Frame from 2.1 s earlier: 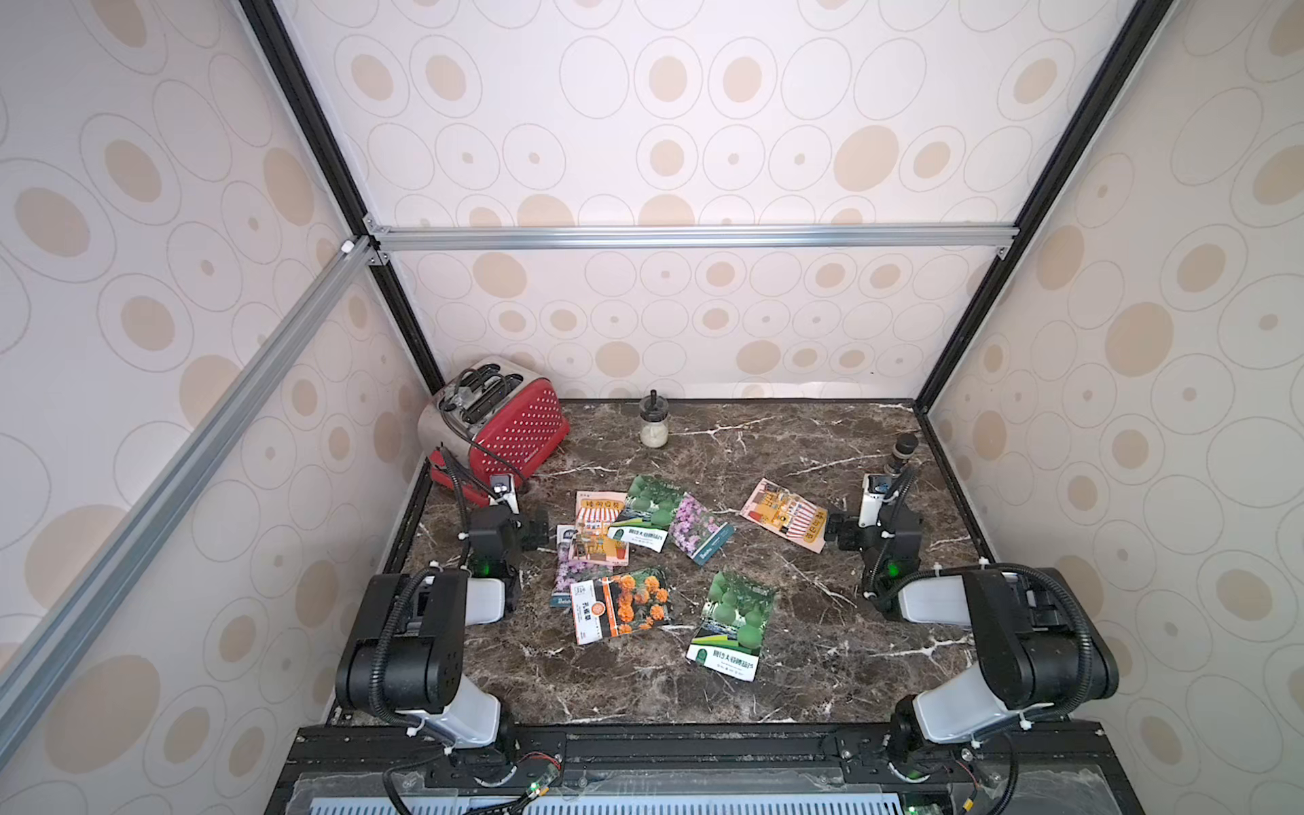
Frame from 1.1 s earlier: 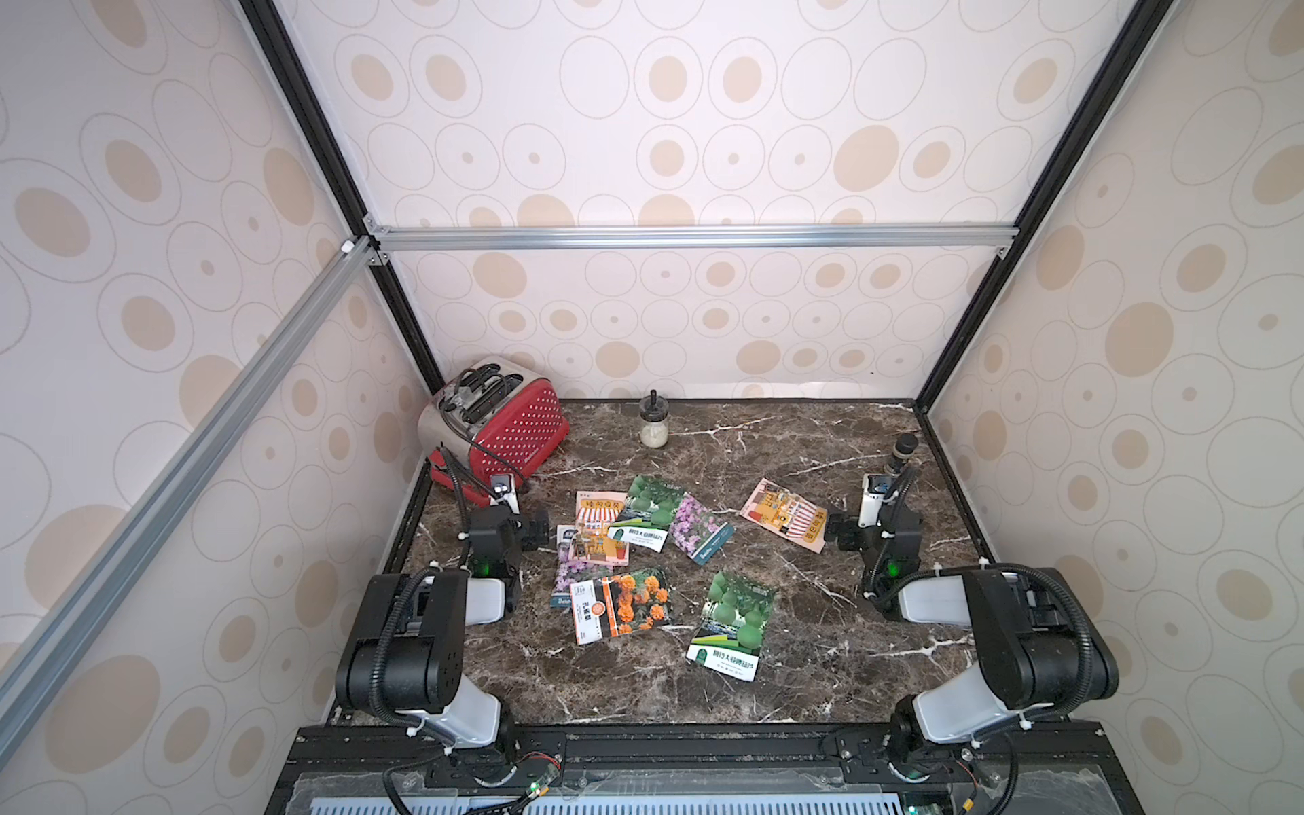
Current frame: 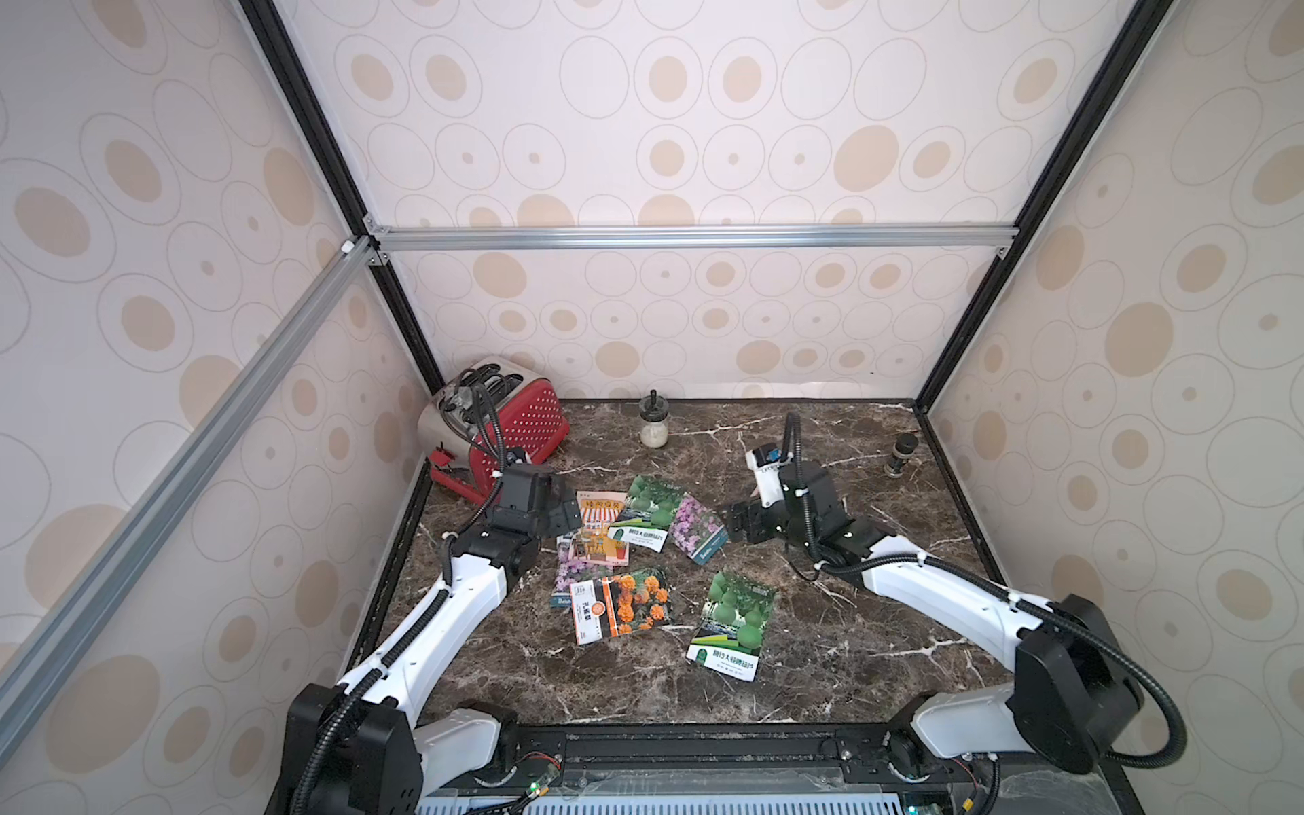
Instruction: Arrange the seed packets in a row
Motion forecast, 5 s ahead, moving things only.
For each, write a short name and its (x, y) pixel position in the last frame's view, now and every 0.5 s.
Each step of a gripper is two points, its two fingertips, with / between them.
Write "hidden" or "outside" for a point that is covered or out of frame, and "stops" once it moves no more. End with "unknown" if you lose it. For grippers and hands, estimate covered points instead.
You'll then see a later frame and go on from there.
green seed packet: (646, 511) (646, 511) (646, 511) (646, 511) (648, 511) (651, 512) (652, 513) (659, 507) (666, 500) (687, 496) (726, 492)
pink and yellow striped seed packet: (601, 528) (601, 528) (601, 528) (601, 528) (601, 528) (602, 528) (603, 528) (607, 527) (610, 526) (612, 526) (634, 520)
robot's left gripper: (514, 514)/(567, 500) (550, 572)/(602, 560) (547, 595)/(597, 580) (552, 612)/(596, 597) (590, 533)/(634, 525) (615, 502)/(649, 498) (625, 512)/(636, 510) (635, 510)/(636, 510) (630, 503)/(637, 501) (578, 524)/(613, 518) (572, 562)/(606, 557)
robot's right gripper: (718, 508)/(760, 495) (667, 559)/(702, 541) (653, 568)/(684, 554) (652, 577)/(681, 565) (675, 527)/(704, 525) (665, 509)/(689, 511) (662, 516)/(679, 521) (663, 511)/(670, 514) (673, 507)/(673, 507) (700, 498)/(701, 498) (736, 502)/(737, 502)

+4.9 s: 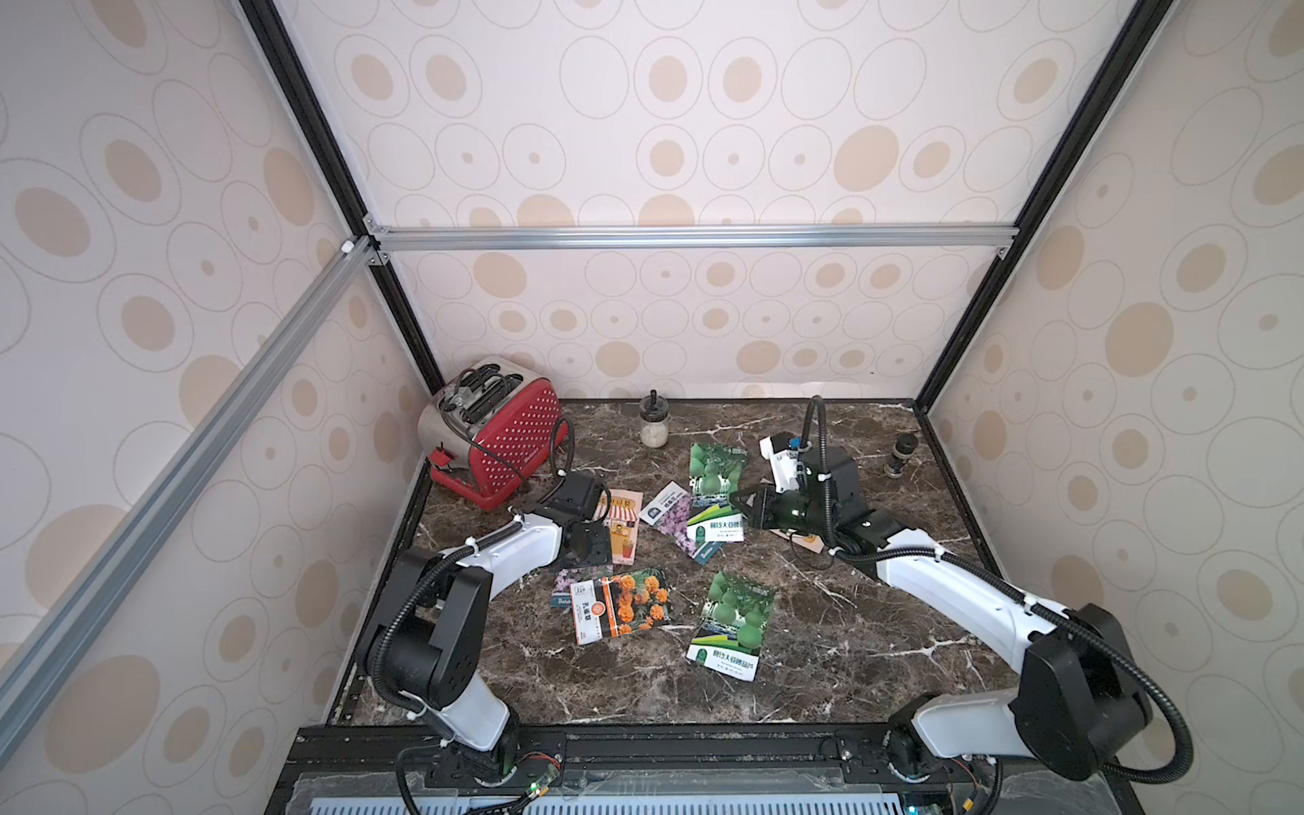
green seed packet: (715, 493) (755, 488) (788, 485) (783, 479) (773, 475) (769, 474) (766, 469) (699, 472) (632, 553) (604, 575) (593, 583)
green seed packet: (731, 623) (746, 633) (756, 640) stops
orange marigold seed packet: (619, 605) (673, 592) (731, 593) stops
purple flower seed packet: (683, 522) (713, 525) (742, 529) stops
pink and yellow striped seed packet: (613, 526) (690, 506) (757, 493) stops
robot's left gripper: (569, 559)/(604, 553) (632, 539)/(662, 538) (733, 524)/(762, 527) (690, 466)/(723, 466) (719, 471)/(742, 469) (742, 477)/(760, 477) (755, 477)/(756, 477) (691, 481)/(692, 481) (618, 563)/(620, 562) (560, 593)/(577, 589) (513, 544)/(560, 532)
robot's right gripper: (732, 497)/(732, 497) (768, 496)/(769, 496) (805, 490)/(806, 490) (801, 486)/(801, 486) (790, 479)/(790, 479) (783, 480)/(784, 480) (782, 478)/(783, 478) (748, 483)/(785, 486) (740, 505)/(771, 504) stops

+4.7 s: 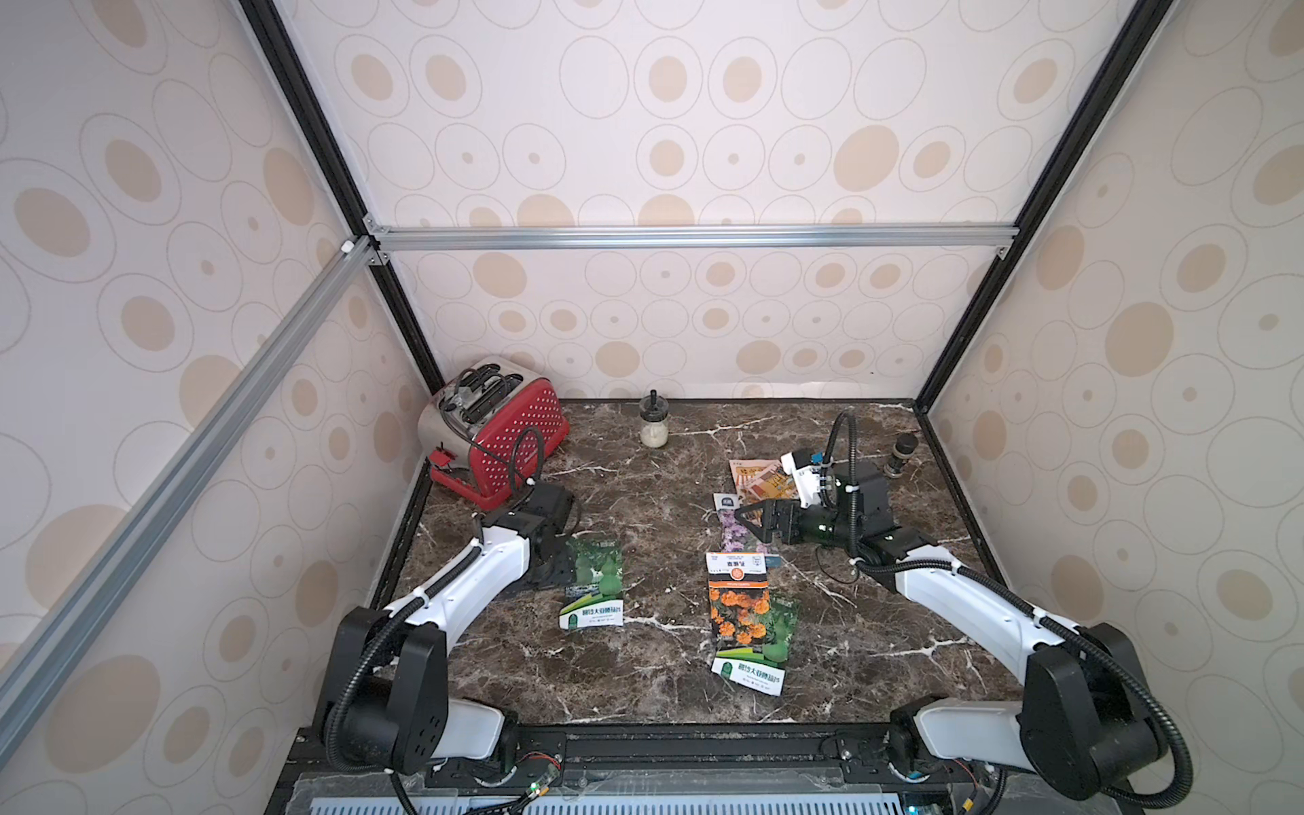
green seed packet: (593, 583) (593, 583) (592, 584) (585, 587) (566, 577) (553, 571) (550, 573) (543, 572) (534, 570) stops
robot's left gripper: (516, 585)/(559, 576) (558, 553)/(605, 538) (593, 590)/(626, 559) (589, 606)/(621, 573) (558, 588)/(592, 560) (549, 574)/(587, 554) (596, 560)/(635, 546) (597, 582)/(636, 570) (579, 592)/(618, 577) (559, 597)/(600, 582) (572, 577)/(616, 566)
robot's right gripper: (736, 513)/(766, 511) (741, 514)/(775, 515) (747, 514)/(784, 517) (746, 517)/(782, 519) (745, 520)/(782, 522) (744, 520)/(781, 523) (745, 517)/(782, 520) (746, 519)/(783, 521) (746, 519)/(782, 522) (747, 521)/(784, 524) (765, 526)/(803, 533)

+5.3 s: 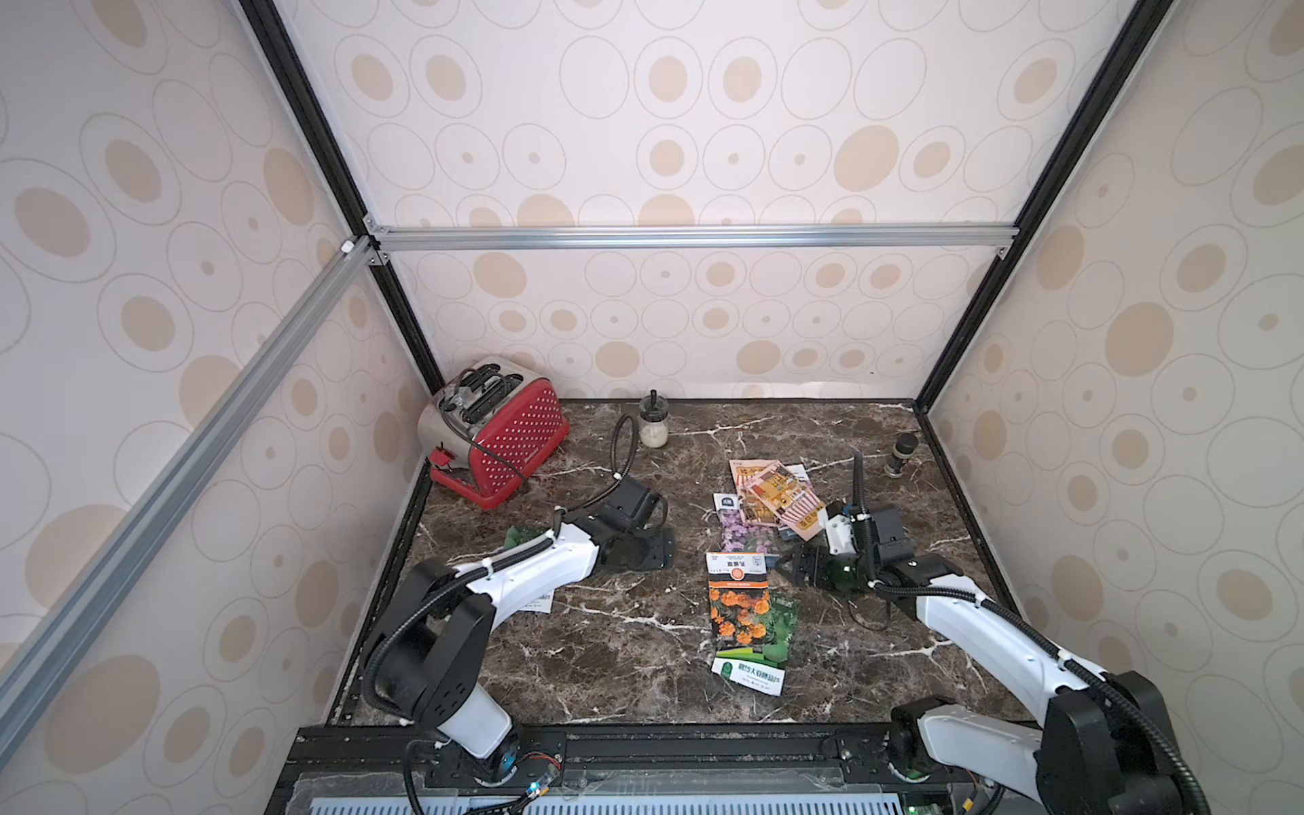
green seed packet: (756, 640) (756, 640) (757, 640) (758, 640) (758, 640) (758, 640) (758, 640) (751, 637) (715, 626) (660, 579) (626, 577)
orange marigold seed packet: (740, 599) (740, 599) (738, 598) (736, 597) (776, 546) (811, 550) stops
robot's left gripper: (632, 558)/(674, 554) (677, 569)/(713, 567) (703, 570)/(728, 570) (717, 566)/(723, 566) (711, 529)/(754, 527) (697, 536)/(741, 534) (678, 585)/(720, 585) (685, 593)/(725, 595) (622, 555)/(665, 548) (591, 539)/(636, 528) (565, 542)/(612, 528)
robot's right gripper: (777, 565)/(812, 576) (775, 572)/(798, 581) (761, 574)/(781, 581) (753, 586)/(754, 586) (800, 534)/(801, 534) (827, 529)/(854, 542) (793, 586)/(819, 594) (776, 641)/(799, 647) (741, 618)/(742, 618) (686, 571)/(686, 572) (651, 568)/(652, 568)

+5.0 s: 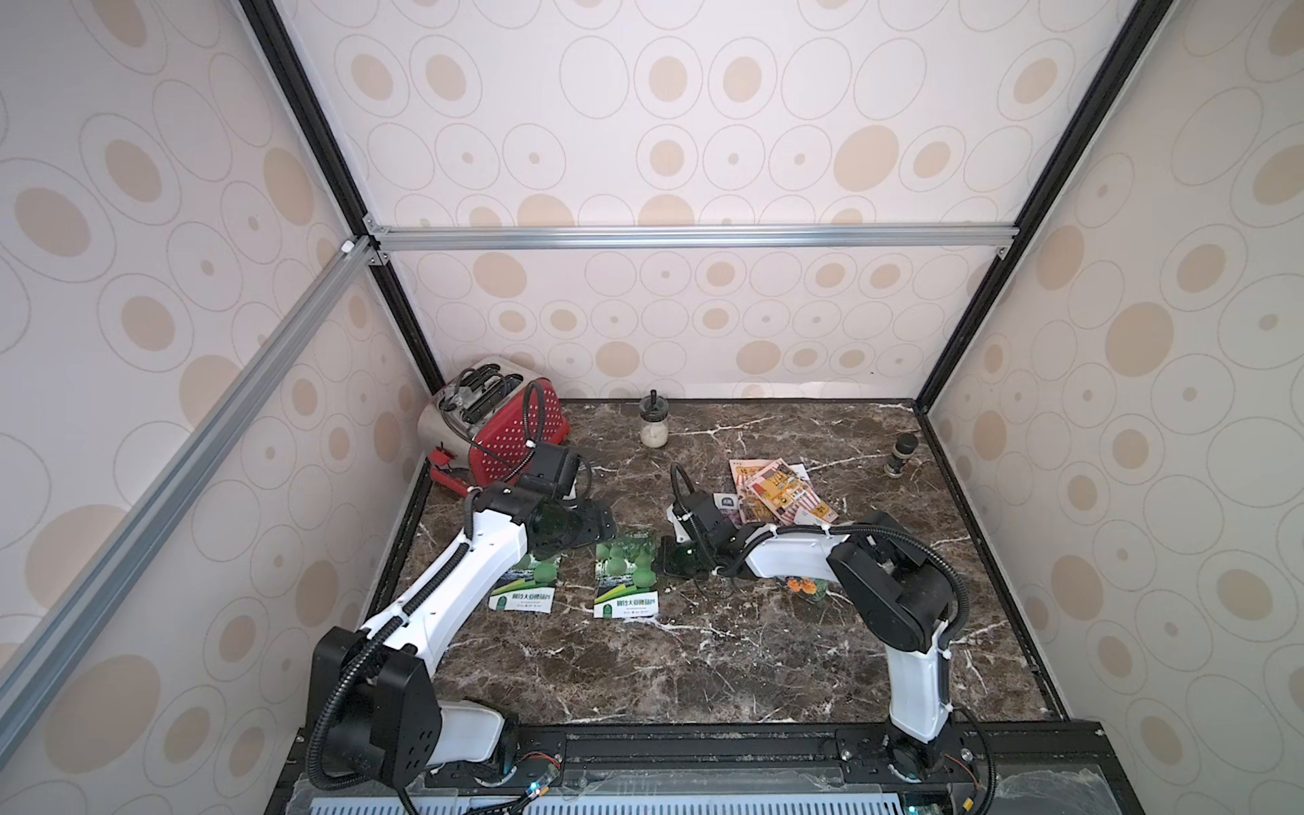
green seed packet: (626, 577) (605, 579) stops
purple flower seed packet: (744, 530) (744, 530) (744, 530) (744, 530) (744, 530) (744, 530) (744, 530) (748, 530) (753, 530) (747, 531) (703, 548)
robot's left gripper: (565, 542)/(612, 528) (550, 553)/(598, 536) (547, 554)/(595, 536) (553, 551)/(601, 534) (683, 531)/(726, 528) (721, 528)/(762, 528) (715, 533)/(753, 534) (714, 539)/(751, 540) (734, 538)/(751, 538) (733, 539)/(735, 540) (687, 547)/(688, 547)
robot's right gripper: (651, 568)/(652, 568) (632, 569)/(633, 569) (622, 565)/(629, 567) (650, 551)/(671, 555) (794, 506)/(819, 518) (803, 522)/(825, 534) (772, 504)/(788, 512) (752, 516)/(766, 522) (753, 521)/(765, 527) (752, 516)/(766, 523) (756, 495)/(771, 502)

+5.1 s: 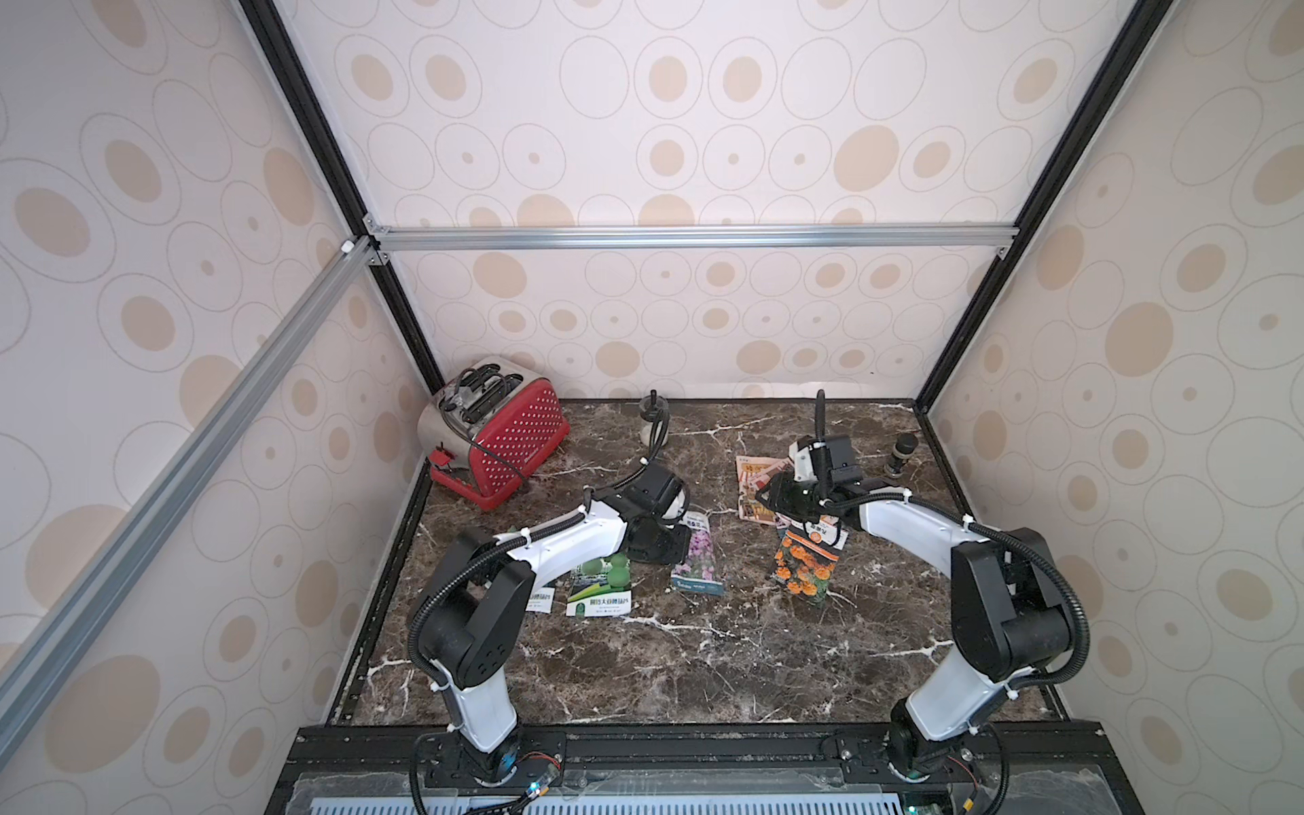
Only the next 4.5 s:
purple flower seed packet: (693, 552) (677, 577) (680, 577) (681, 577) (681, 577) (680, 576) (675, 575) stops
robot's left gripper: (679, 558)/(681, 558) (659, 585)/(661, 586) (641, 558)/(671, 562) (675, 551)/(707, 557) (672, 579)/(703, 585) (665, 584)/(696, 590) (656, 580)/(687, 585) (651, 577)/(682, 581) (646, 571)/(679, 575) (635, 527)/(671, 530)
robot's right gripper: (756, 495)/(771, 502) (757, 503)/(771, 509) (748, 506)/(766, 513) (783, 483)/(800, 493) (787, 490)/(806, 500) (786, 492)/(805, 502) (786, 496)/(805, 506) (787, 499)/(805, 509) (776, 502)/(795, 510) (720, 530)/(738, 535)

